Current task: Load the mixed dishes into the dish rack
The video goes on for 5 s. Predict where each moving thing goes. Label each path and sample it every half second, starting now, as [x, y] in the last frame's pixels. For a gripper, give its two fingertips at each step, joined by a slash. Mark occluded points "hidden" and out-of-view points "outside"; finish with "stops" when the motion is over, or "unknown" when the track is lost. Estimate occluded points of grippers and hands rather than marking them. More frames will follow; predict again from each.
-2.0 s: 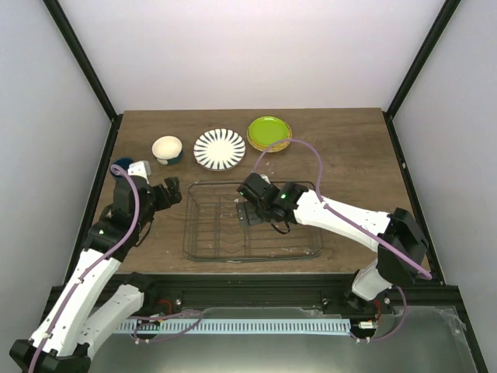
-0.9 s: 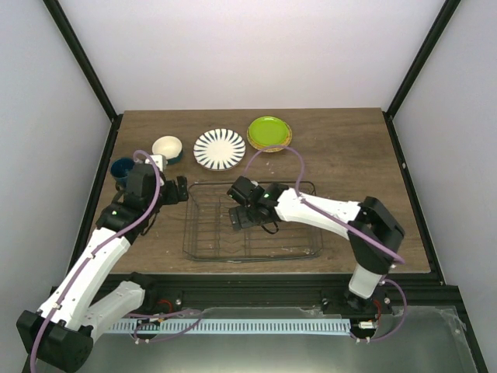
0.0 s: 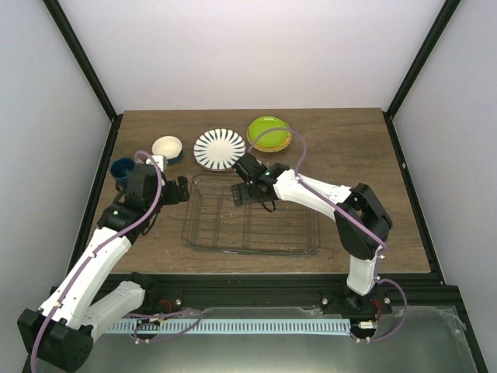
wire dish rack: [252, 215] [255, 212] [256, 202] [256, 196] [256, 188] [256, 187] stops
robot's left gripper: [157, 182]/[187, 180] [157, 182]/[187, 180] [158, 183]/[188, 181] [158, 183]/[188, 181] [158, 184]/[188, 182] [160, 187]/[189, 185] [164, 177]/[192, 174] [163, 165]/[191, 161] [153, 172]/[181, 167] [160, 178]/[187, 175] [163, 170]/[189, 166]
robot's right gripper: [239, 197]/[266, 192] [239, 189]/[266, 183] [240, 182]/[264, 171] [235, 177]/[258, 165] [238, 166]/[261, 155] [245, 170]/[270, 161] [273, 155]/[302, 150] [290, 156]/[320, 154] [341, 158]/[370, 165] [335, 182]/[364, 188] [334, 185]/[362, 192]

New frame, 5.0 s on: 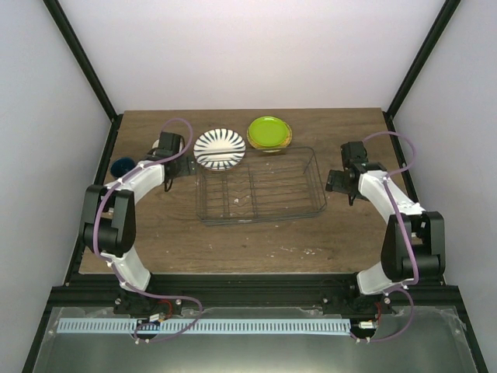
teal and white bowl: [168, 150] [168, 150] [168, 150] [168, 150] [168, 150] [168, 150] [168, 150] [168, 152] [170, 156] [179, 154] [211, 160]
robot's left gripper: [164, 169]/[190, 166] [163, 164]/[189, 160] [162, 163]/[188, 159] [135, 160]/[163, 153] [129, 144]/[155, 137] [137, 149]/[162, 144] [148, 156]/[163, 153] [156, 155]/[158, 155] [157, 161]/[158, 161] [141, 122]/[143, 121] [199, 154]/[200, 154]
robot's right gripper: [333, 185]/[361, 192] [327, 186]/[356, 192] [327, 187]/[356, 193] [336, 175]/[366, 180] [331, 164]/[362, 169] [325, 170]/[356, 174] [325, 171]/[356, 174] [325, 172]/[355, 176] [314, 174]/[343, 176] [294, 165]/[317, 164] [272, 173]/[290, 171]

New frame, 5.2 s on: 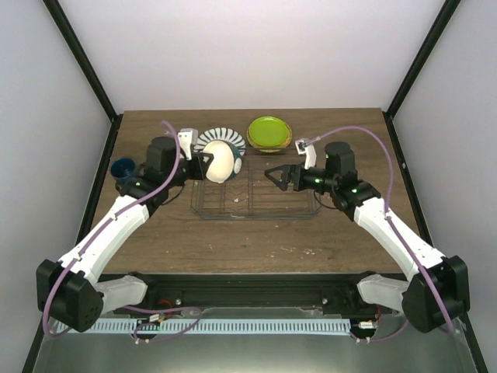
teal and white bowl: [222, 162] [238, 169] [245, 175] [248, 177] [249, 178] [248, 178] [248, 178] [249, 180] [254, 179] [267, 163] [275, 171]
robot's left gripper: [211, 156]/[212, 156] [228, 164]/[229, 164] [235, 169]/[236, 169] [238, 171]/[239, 171] [240, 172]/[242, 172] [237, 171]/[238, 171] [237, 172]/[238, 172] [238, 173]/[246, 174] [229, 175]/[250, 179] [200, 175]/[227, 177] [183, 179]/[211, 182]
robot's right gripper: [265, 173]/[281, 171] [256, 174]/[269, 171] [254, 178]/[266, 175] [252, 181]/[262, 177] [250, 183]/[260, 179] [251, 184]/[258, 181] [250, 184]/[257, 182] [251, 186]/[259, 184] [254, 185]/[267, 183] [263, 158]/[282, 156] [263, 181]/[283, 175]

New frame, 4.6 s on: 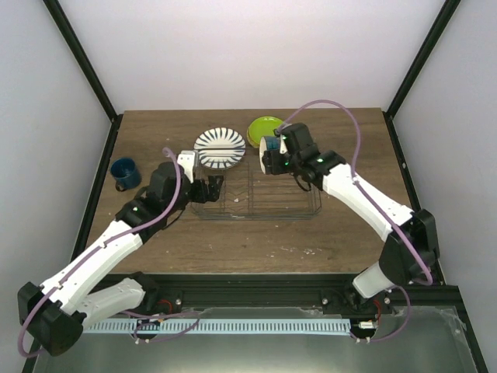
teal and white bowl: [272, 155] [276, 177] [286, 178] [294, 176] [293, 177] [288, 180] [285, 183] stops
robot's left gripper: [196, 175]/[223, 178] [181, 180]/[209, 183] [182, 187]/[209, 191] [183, 187]/[210, 191] [183, 187]/[210, 192] [182, 189]/[210, 193] [182, 190]/[209, 194] [165, 171]/[195, 170] [125, 154]/[155, 148] [86, 173]/[115, 163] [97, 180]/[124, 170]
robot's right gripper: [263, 160]/[283, 157] [267, 183]/[287, 176] [280, 186]/[296, 177] [286, 185]/[302, 176] [283, 187]/[303, 174] [274, 193]/[295, 178] [267, 195]/[289, 180] [251, 168]/[281, 157] [294, 143]/[317, 143] [297, 145]/[321, 144] [297, 145]/[321, 145]

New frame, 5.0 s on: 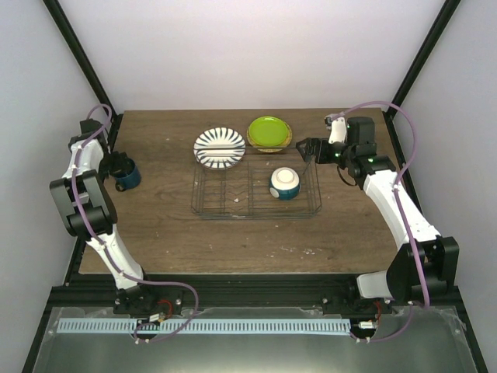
dark blue mug: [125, 174] [127, 173] [136, 167] [158, 118] [228, 143] [243, 143] [252, 154] [260, 162] [264, 162] [262, 162] [261, 164]
robot's left gripper: [97, 180]/[124, 170] [112, 177]/[118, 175] [123, 170]/[124, 170] [139, 116]/[139, 115] [223, 143]/[223, 142] [240, 142]/[241, 142] [246, 156]/[247, 155] [259, 164]/[259, 163] stops
robot's right gripper: [297, 145]/[321, 145] [298, 147]/[322, 147] [294, 150]/[316, 150] [280, 161]/[291, 159] [262, 176]/[266, 167] [261, 186]/[262, 174] [261, 184]/[259, 173] [260, 182]/[258, 173] [259, 181]/[258, 177] stops

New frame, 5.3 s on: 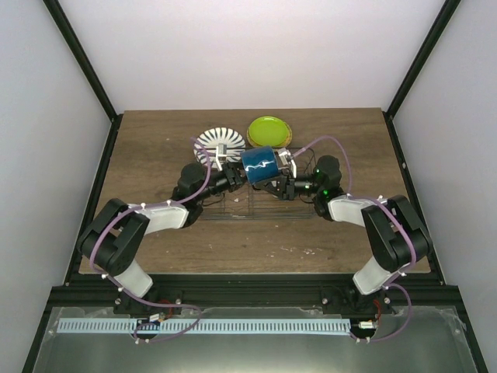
dark blue mug: [260, 166] [269, 154] [270, 148] [271, 153] [274, 165] [269, 184] [271, 194] stops
robot's left gripper: [257, 166]/[257, 165] [249, 169]/[251, 165] [220, 162]/[232, 158] [206, 171]/[222, 168] [207, 175]/[223, 173] [209, 179]/[225, 177] [209, 180]/[224, 180] [208, 180]/[224, 180] [208, 180]/[224, 180] [191, 150]/[209, 146] [173, 134]/[189, 128]
robot's right gripper: [258, 183]/[258, 182] [266, 174]/[267, 174] [272, 156]/[273, 156] [280, 176]/[282, 175] [284, 178]/[285, 177] [280, 197]/[281, 195] [282, 205]/[284, 204] [280, 208]/[286, 202] [280, 202]/[290, 193] [286, 182]/[304, 169] [285, 172]/[306, 161]

